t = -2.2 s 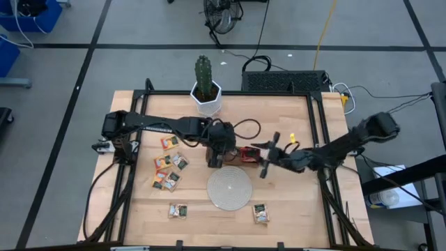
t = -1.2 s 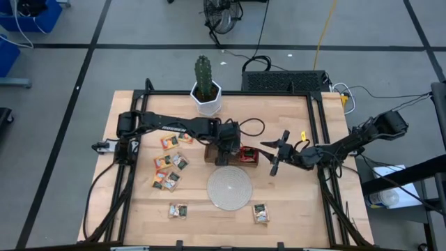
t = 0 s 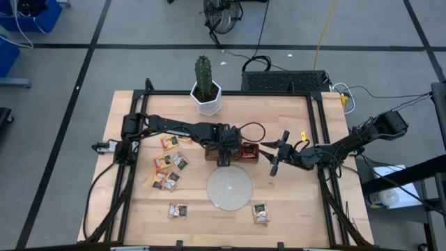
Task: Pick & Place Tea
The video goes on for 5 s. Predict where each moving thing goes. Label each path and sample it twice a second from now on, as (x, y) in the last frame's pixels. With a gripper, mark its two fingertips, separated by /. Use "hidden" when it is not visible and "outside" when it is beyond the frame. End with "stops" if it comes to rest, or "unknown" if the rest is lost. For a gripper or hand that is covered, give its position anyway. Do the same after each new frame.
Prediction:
robot's left gripper: (231, 147)/(231, 148) (231, 147)/(231, 147) (231, 145)/(231, 145) (231, 143)/(231, 143) (231, 142)/(231, 143) (232, 141)/(232, 144) (234, 135)/(234, 139) (233, 134)/(233, 138) (234, 134)/(234, 138) (237, 131)/(237, 135) (238, 133)/(238, 137)
robot's right gripper: (258, 147)/(260, 142) (258, 147)/(260, 142) (258, 147)/(260, 142) (258, 147)/(260, 142) (258, 147)/(260, 142) (258, 147)/(260, 142) (257, 153)/(258, 147) (257, 183)/(255, 177) (262, 212)/(260, 198) (260, 227)/(257, 215) (257, 220)/(257, 211)

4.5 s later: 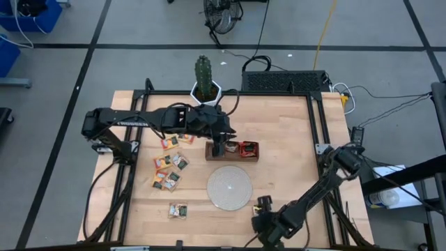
beige tea packet: (261, 213) hidden hidden hidden (264, 164) (260, 155) (259, 149) (259, 149) (259, 149) (258, 148) (256, 147)
robot's left gripper: (237, 131)/(237, 135) (238, 133)/(238, 137) (239, 133)/(239, 136) (242, 131)/(242, 135) (251, 136)/(252, 140) (251, 129)/(253, 139) (253, 136)/(254, 147) (258, 138)/(259, 150) (257, 138)/(258, 149) (257, 140)/(258, 144) (256, 143)/(256, 143)
robot's right gripper: (260, 227)/(257, 215) (257, 220)/(257, 211) (260, 217)/(260, 217) (264, 191)/(264, 191) (252, 159)/(252, 159) (250, 150)/(250, 150) stops

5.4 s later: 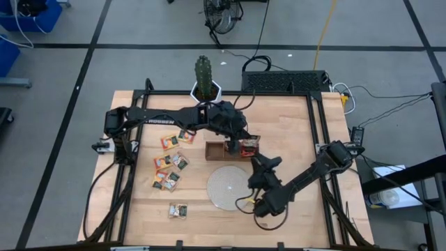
beige tea packet: (250, 142) (237, 148) (230, 147) (230, 146) (231, 147) (231, 147) (231, 145) (232, 144) (232, 144) (232, 144) hidden
robot's left gripper: (251, 137)/(251, 137) (240, 145)/(240, 145) (230, 144)/(230, 144) (231, 147)/(231, 147) (232, 145)/(232, 145) (232, 146)/(232, 146) (233, 142)/(233, 142) (233, 142)/(233, 143) (233, 138)/(234, 144) (231, 148)/(231, 150) (236, 151)/(236, 151)
robot's right gripper: (251, 157)/(254, 152) (271, 151)/(277, 145) stops

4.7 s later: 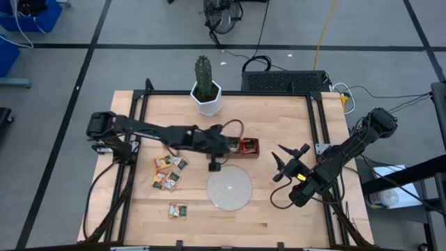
wooden tea box: (233, 149) (233, 149) (233, 149) (232, 149) (232, 150) (228, 151) (226, 153) stops
robot's left gripper: (231, 150)/(231, 150) (233, 151)/(233, 151) (232, 151)/(232, 151) (232, 154)/(232, 154) (232, 152)/(232, 152) (231, 153)/(231, 153) (233, 157)/(233, 157) (233, 157)/(233, 158) (208, 160)/(208, 162) (178, 154)/(182, 160) (177, 152)/(182, 158)

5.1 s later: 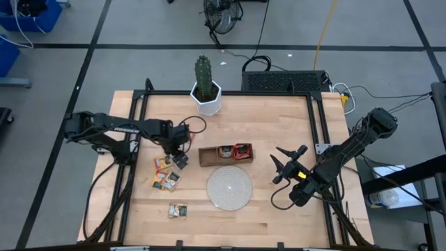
wooden tea box: (226, 155) (226, 155) (226, 155) (226, 155) (239, 152) (247, 151) stops
red tea packets: (242, 151) (242, 151) (242, 151) (242, 151) (254, 150) (262, 150) (262, 150) (262, 150) hidden hidden (263, 151)
beige tea packet: (226, 153) (226, 153) (226, 153) (226, 153) (238, 150) (246, 148) (246, 148) (246, 148) (246, 148) hidden hidden
beige tea packet: (226, 151) (226, 151) (226, 151) (226, 151) (239, 148) (247, 146) (247, 146) (247, 146) (247, 146) hidden hidden
beige tea packet: (180, 161) (184, 159) (188, 158) (192, 156) (213, 146) (229, 139) (234, 138) (236, 139) (243, 144) hidden hidden
robot's left gripper: (177, 154)/(181, 160) (174, 156)/(179, 161) (177, 158)/(179, 160) (190, 153)/(190, 153) (208, 138)/(208, 138) (228, 136)/(228, 136) (232, 135)/(232, 135) (231, 135)/(231, 135) (227, 135)/(228, 137) (214, 135)/(215, 137) (211, 135)/(212, 138)
robot's right gripper: (271, 153)/(276, 146) (271, 153)/(276, 146) (271, 153)/(276, 146) (270, 152)/(276, 146) (263, 150)/(267, 144) (245, 147)/(248, 139) (239, 142)/(242, 135) (239, 140)/(241, 136) (241, 145)/(241, 145) (249, 143)/(249, 143) (254, 147)/(254, 147)

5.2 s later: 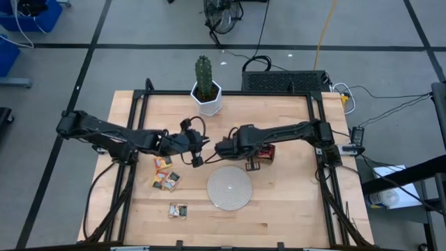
robot's right gripper: (253, 146)/(253, 146) (253, 146)/(253, 146) (249, 147)/(249, 147) (247, 146)/(247, 142) (241, 151)/(241, 146) (244, 153)/(244, 153) (245, 154)/(245, 154) (249, 153)/(249, 153) (245, 156)/(245, 156) (266, 151)/(266, 151) (274, 156)/(274, 156)

